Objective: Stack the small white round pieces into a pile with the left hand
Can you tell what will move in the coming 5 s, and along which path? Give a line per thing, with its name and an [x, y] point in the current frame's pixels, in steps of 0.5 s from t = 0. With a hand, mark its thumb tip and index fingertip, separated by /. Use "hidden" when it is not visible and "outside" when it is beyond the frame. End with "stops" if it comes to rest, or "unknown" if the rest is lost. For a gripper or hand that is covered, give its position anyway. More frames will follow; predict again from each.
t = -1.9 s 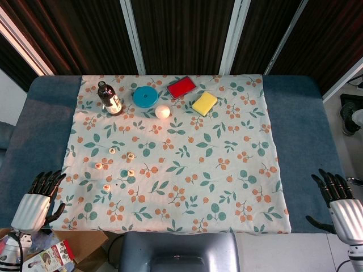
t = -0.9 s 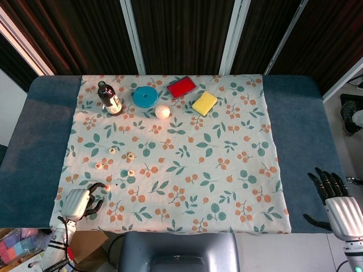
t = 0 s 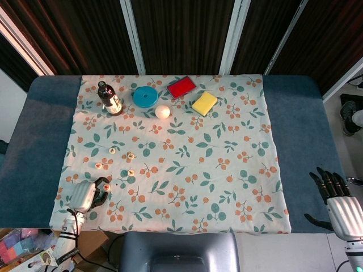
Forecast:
white round chess piece with red character: [107, 188] [107, 188] [99, 171] [96, 164] [97, 165] stops
left hand: [107, 192]/[109, 183] [108, 191]/[109, 184] [100, 174]/[100, 167] [97, 168]/[97, 160] [98, 168]/[98, 161] [99, 169]/[100, 161] [101, 169]/[102, 161] [110, 173]/[111, 163] [129, 178]/[131, 168] stops

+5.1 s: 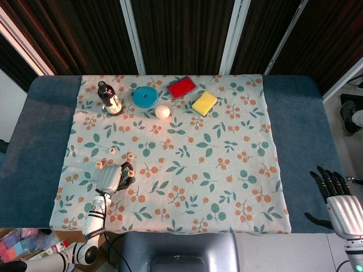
white round chess piece with dark character: [131, 173] [105, 157] [102, 163] [100, 163] [99, 163] [98, 163] hidden [98, 163] stops
left hand: [132, 177]/[132, 169] [105, 161]/[105, 153] [102, 167]/[103, 159] [100, 166]/[101, 159] [99, 167]/[100, 160] [100, 166]/[102, 157] [112, 162]/[113, 150] [130, 160]/[132, 150] [129, 159]/[130, 152] [132, 160]/[133, 153] [132, 161]/[133, 154]

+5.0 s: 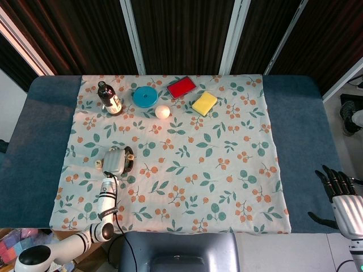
white round chess piece with dark character: [130, 157] [128, 156] [117, 154] [106, 157] [100, 160] [98, 161] [98, 162] [98, 162] hidden hidden hidden
left hand: [132, 161]/[133, 154] [129, 160]/[130, 153] [118, 158]/[119, 150] [107, 161]/[108, 154] [101, 164]/[102, 157] [99, 165]/[100, 158] [99, 165]/[100, 157] [103, 162]/[104, 150] [118, 155]/[118, 142] [114, 155]/[113, 144] [111, 155]/[111, 145]

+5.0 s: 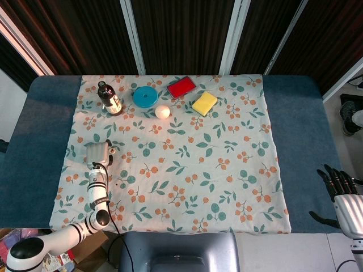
white round chess piece with dark character: [112, 151] [112, 151] [113, 151] [114, 149] [110, 151] [101, 159] [99, 160] stops
left hand: [111, 155]/[111, 145] [112, 155]/[112, 147] [112, 154]/[112, 147] [113, 153]/[113, 146] [109, 155]/[110, 148] [100, 163]/[101, 155] [99, 164]/[100, 157] [95, 164]/[96, 156] [95, 164]/[96, 157] [95, 164]/[96, 154] [91, 173]/[94, 152]
right hand: [310, 212]/[317, 170] [310, 212]/[318, 170] [310, 212]/[317, 170] [309, 212]/[316, 170] [307, 212]/[313, 171] [305, 212]/[312, 171] [305, 212]/[310, 171] [305, 212]/[310, 171] [305, 212]/[311, 171] [305, 212]/[311, 171] [307, 213]/[314, 172]

